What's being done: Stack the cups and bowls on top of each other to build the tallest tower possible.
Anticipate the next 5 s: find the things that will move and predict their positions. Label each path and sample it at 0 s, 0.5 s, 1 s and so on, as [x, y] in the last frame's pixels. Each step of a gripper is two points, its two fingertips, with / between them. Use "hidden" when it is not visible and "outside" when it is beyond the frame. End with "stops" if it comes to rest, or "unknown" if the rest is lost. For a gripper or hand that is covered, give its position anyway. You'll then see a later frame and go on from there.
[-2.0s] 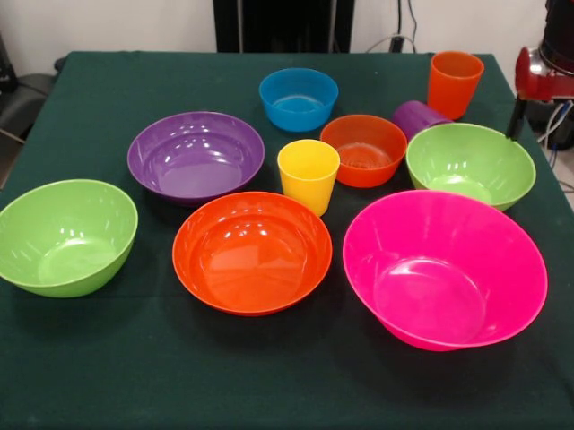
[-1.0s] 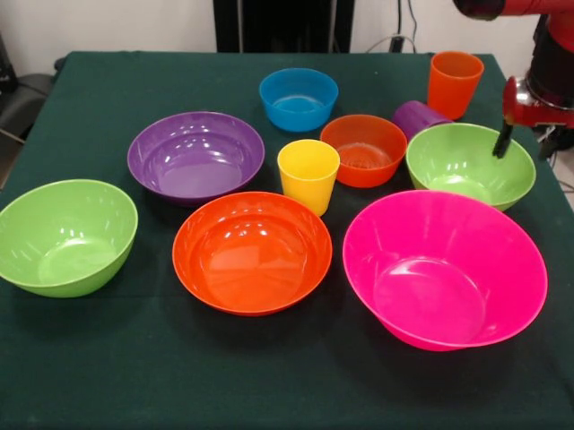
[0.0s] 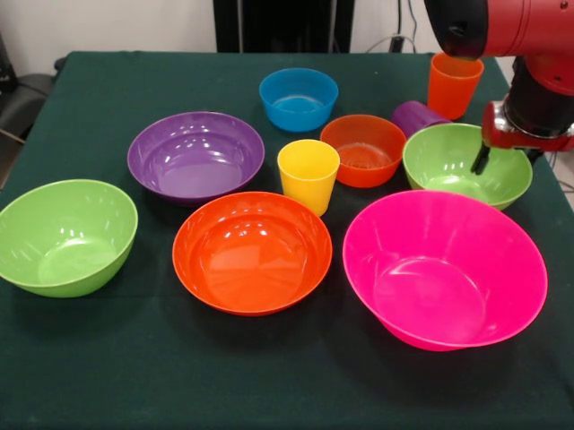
green bowl: [467, 168] [465, 168] [465, 168] [465, 168] [465, 168] [465, 168] [465, 168] [465, 168] [464, 168] [460, 168] [456, 168]
robot gripper: [476, 173]/[524, 168] [473, 176]/[521, 169] [472, 176]/[521, 169] [472, 177]/[520, 170] [472, 177]/[521, 170] [474, 176]/[523, 169] [474, 176]/[523, 169] [475, 176]/[523, 170] [479, 178]/[521, 174] [488, 183]/[516, 183] [490, 185]/[511, 188]

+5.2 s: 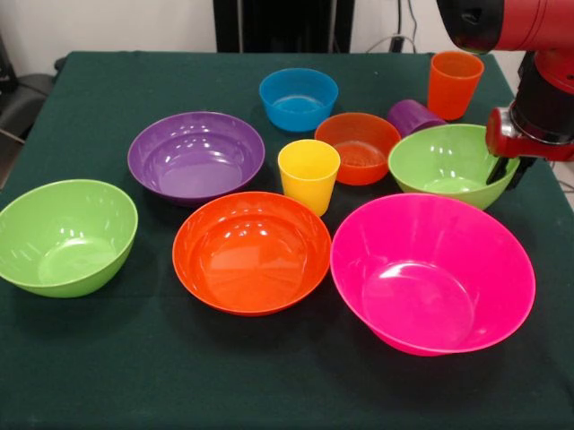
green bowl: [454, 168] [455, 168] [464, 164] [488, 156] [495, 147] [484, 137] [474, 118] [461, 110] [443, 106] [430, 100] [416, 93]
robot gripper: [490, 185]/[509, 189] [491, 182]/[510, 187] [503, 171]/[521, 175] [532, 157]/[550, 162] [539, 149]/[557, 154] [528, 138]/[546, 144] [517, 120]/[536, 126] [503, 113]/[523, 119] [484, 109]/[505, 116] [472, 101]/[493, 111] [458, 95]/[477, 106]

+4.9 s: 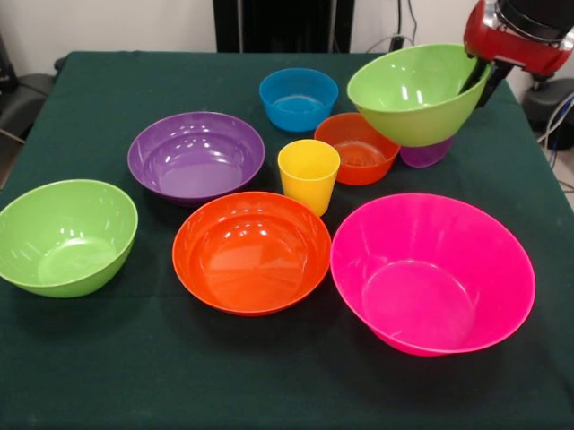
green bowl: [418, 93] [408, 92] [390, 91] [362, 91] [342, 94] [330, 107] [332, 106] [331, 105] [332, 103] stops
robot gripper: [460, 95]/[480, 106] [449, 94]/[468, 105] [431, 94]/[450, 105] [404, 93]/[422, 106] [386, 97]/[402, 111] [375, 108]/[389, 125] [371, 114]/[384, 132] [372, 112]/[384, 130] [374, 107]/[386, 125] [372, 103]/[385, 121] [378, 99]/[392, 116]

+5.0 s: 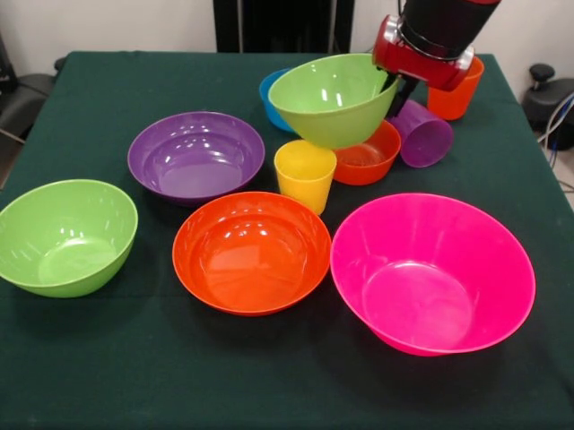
green bowl: [335, 99] [348, 93] [364, 89] [366, 92] [359, 99] [356, 101] [351, 109] [345, 116] [355, 120] stops
robot gripper: [378, 99]/[392, 116] [393, 92]/[407, 108] [408, 88]/[423, 104] [407, 92]/[422, 107] [398, 101]/[414, 113] [394, 104]/[411, 115] [391, 111]/[406, 124] [384, 120]/[397, 134] [367, 126]/[407, 138] [366, 127]/[406, 140] [373, 126]/[414, 138]

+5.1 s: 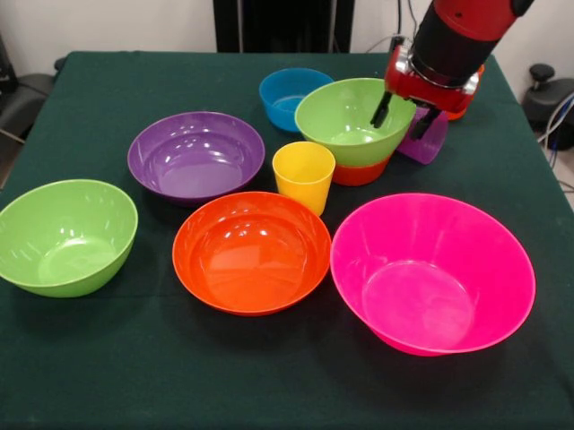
robot gripper: [375, 125]/[415, 138] [389, 119]/[431, 131] [395, 115]/[437, 127] [401, 111]/[444, 123] [415, 94]/[460, 106] [420, 76]/[465, 87] [412, 62]/[455, 73] [409, 57]/[450, 68] [418, 69]/[462, 80] [424, 90]/[471, 102] [421, 114]/[468, 127]

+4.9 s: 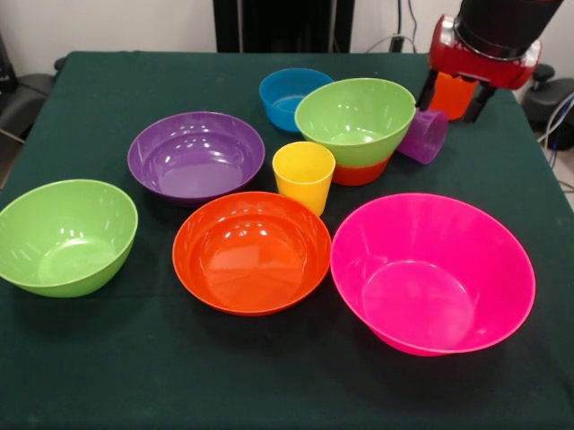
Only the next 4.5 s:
robot gripper: [421, 109]/[468, 122] [421, 133]/[467, 146] [412, 149]/[459, 161] [390, 153]/[439, 167] [366, 150]/[415, 165] [352, 159]/[402, 177] [335, 179]/[386, 197] [316, 211]/[367, 228] [300, 251]/[350, 268] [303, 273]/[351, 289]

